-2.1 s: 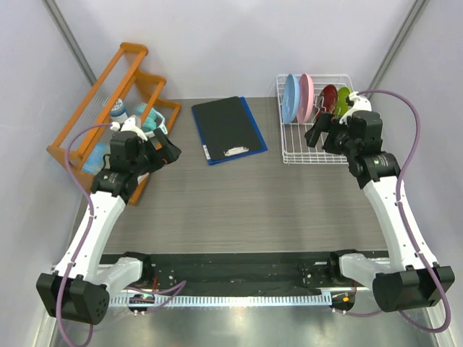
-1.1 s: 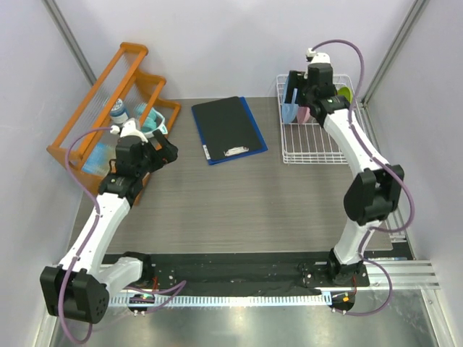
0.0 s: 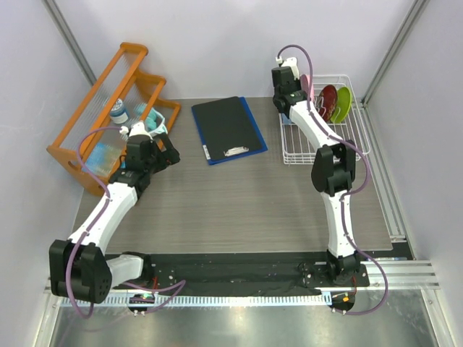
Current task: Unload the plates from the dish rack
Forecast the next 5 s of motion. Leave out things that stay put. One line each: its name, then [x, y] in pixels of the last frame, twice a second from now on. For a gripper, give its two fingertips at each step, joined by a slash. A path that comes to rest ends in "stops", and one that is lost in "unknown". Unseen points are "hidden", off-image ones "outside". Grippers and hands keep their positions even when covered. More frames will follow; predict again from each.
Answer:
light blue plate: [290, 98] [289, 96] [278, 87] [252, 140] [231, 167] [229, 175] [224, 190] [222, 196] stops
robot's left gripper: [155, 162]/[177, 152] [153, 163]/[175, 153] [161, 163]/[182, 152] [185, 166]/[199, 159] [200, 178]/[214, 173] [207, 171]/[208, 171] [199, 188]/[200, 187] [199, 194]/[202, 192] [183, 192]/[200, 187] [167, 179]/[191, 172] [166, 182]/[190, 175]
robot's right gripper: [297, 96]/[299, 96] [294, 95]/[296, 95] [301, 76]/[305, 76] [275, 146]/[278, 146] [253, 165]/[255, 165] [247, 171]/[258, 172] [258, 161]/[281, 163] [279, 144]/[304, 148] [300, 111]/[322, 115] [303, 100]/[316, 100] [314, 99]/[315, 99]

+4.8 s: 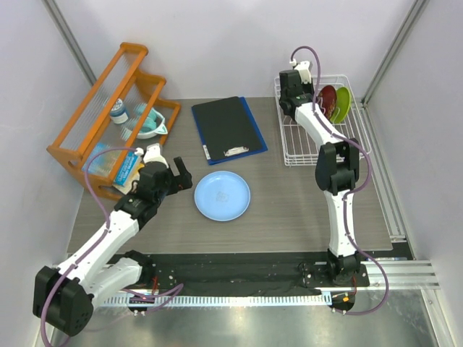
pink plate: hidden [308, 87] [289, 91] [259, 143] [237, 166] [230, 172] [222, 180] [222, 189] [222, 195] stops
robot's left gripper: [166, 181]/[190, 174] [167, 182]/[190, 176] [171, 180]/[194, 174] [190, 176]/[209, 171] [203, 177]/[219, 173] [213, 174]/[213, 174] [201, 182]/[202, 182] [198, 194]/[203, 192] [185, 188]/[205, 181] [179, 182]/[201, 178] [182, 184]/[204, 181]
robot's right gripper: [314, 99]/[316, 99] [314, 92]/[315, 92] [313, 88]/[315, 88] [283, 151]/[284, 151] [259, 170]/[261, 170] [253, 175]/[261, 178] [258, 169]/[276, 173] [261, 170]/[279, 173] [283, 144]/[308, 149] [326, 94]/[348, 100] [328, 104]/[346, 107]

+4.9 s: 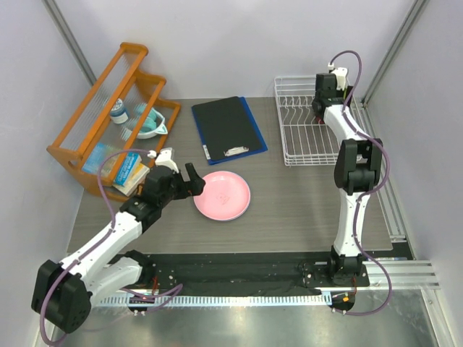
dark red floral plate: [326, 103] hidden hidden hidden hidden hidden [262, 172] [247, 176] [239, 177] [235, 174] [235, 176]
robot's left gripper: [181, 184]/[204, 181] [184, 185]/[206, 182] [185, 186]/[207, 183] [185, 185]/[208, 182] [186, 183]/[208, 180] [197, 179]/[217, 176] [208, 179]/[224, 175] [219, 180]/[233, 177] [222, 173]/[223, 173] [221, 170]/[223, 170] [221, 169]/[221, 169]
robot's right gripper: [328, 105]/[347, 108] [326, 103]/[342, 105] [329, 104]/[332, 104] [333, 105]/[336, 105] [349, 93]/[353, 94] [308, 122]/[312, 123] [270, 174]/[273, 175] [252, 179]/[254, 180] [248, 180]/[250, 181] [242, 179]/[243, 180] [235, 180]/[238, 187]

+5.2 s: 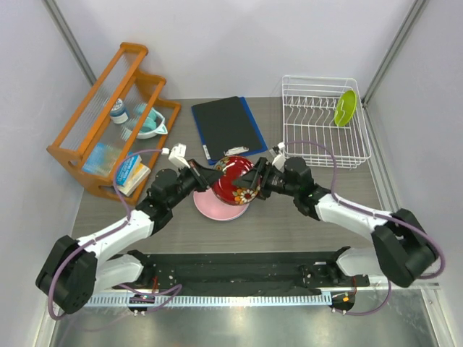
dark red floral plate: [236, 180] [227, 193] [225, 194] stops
lime green plate: [345, 108] [345, 108] [345, 108] [345, 108] [345, 108] [345, 108] [345, 108] [345, 107] [346, 104] hidden [300, 115]
robot's left gripper: [221, 172]/[221, 172] [214, 182]/[214, 182] [207, 186]/[208, 186] [210, 186]/[215, 185] [197, 187]/[217, 184] [192, 179]/[214, 177] [191, 179]/[213, 178] [192, 181]/[214, 181] [193, 181]/[215, 181] [192, 181]/[214, 181] [196, 180]/[217, 179]
robot's right gripper: [233, 182]/[241, 188] [251, 174]/[266, 179] [259, 172]/[276, 176] [272, 155]/[292, 159] [323, 122]/[344, 130] [345, 100]/[363, 107] [348, 107]/[360, 111] [353, 108]/[355, 109] [353, 106]/[355, 107] [358, 94]/[360, 94] [308, 121]/[310, 121]

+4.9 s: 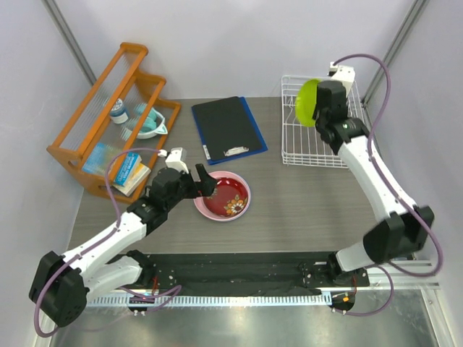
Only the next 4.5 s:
lime green plate: [310, 103] [271, 151] [251, 173] [244, 177] [236, 182] [222, 187] [225, 192] stops
robot's left gripper: [194, 181]/[216, 180] [202, 183]/[220, 181] [208, 182]/[223, 180] [216, 181]/[227, 180] [224, 178]/[224, 178] [206, 185]/[207, 185] [207, 187]/[213, 186] [189, 186]/[211, 182] [160, 172]/[186, 168] [148, 174]/[175, 169]
robot's right gripper: [327, 108]/[328, 108] [283, 161]/[284, 162] [273, 180]/[274, 180] [258, 183]/[259, 183] [251, 183]/[261, 185] [266, 175]/[282, 178] [267, 176]/[284, 179] [272, 173]/[294, 176] [298, 166]/[326, 170] [307, 172]/[335, 175]

